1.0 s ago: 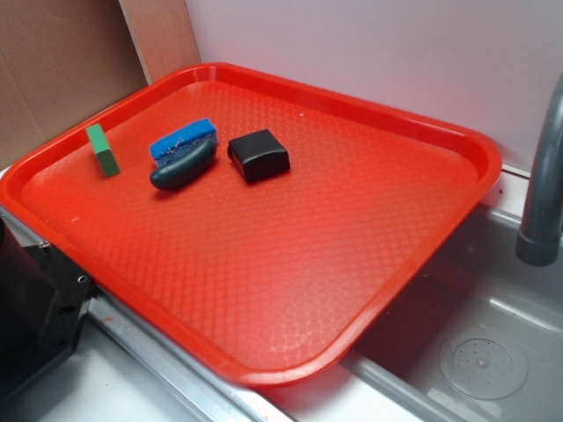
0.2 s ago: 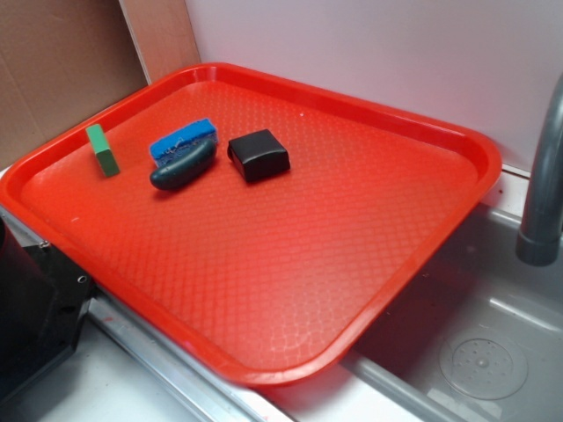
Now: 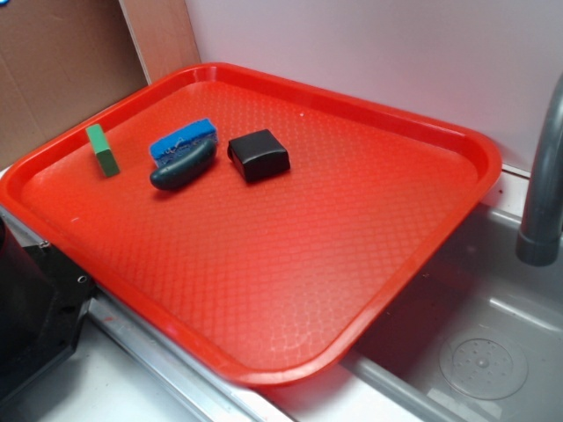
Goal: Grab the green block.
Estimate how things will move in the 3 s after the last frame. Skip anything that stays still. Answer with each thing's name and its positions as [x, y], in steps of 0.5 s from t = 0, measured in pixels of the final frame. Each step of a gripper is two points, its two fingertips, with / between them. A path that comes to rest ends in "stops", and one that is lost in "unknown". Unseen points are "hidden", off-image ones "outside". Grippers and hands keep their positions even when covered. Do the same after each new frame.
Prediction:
green block: [103, 150] [103, 150] [103, 150] [103, 150] [95, 112] [86, 63] [80, 34]
robot's right gripper: [2, 0]/outside outside/[72, 35] [42, 122]/[104, 99] [76, 157]/[132, 140] [94, 149]/[124, 141] [91, 76]/[123, 74] [106, 27]/[136, 27]

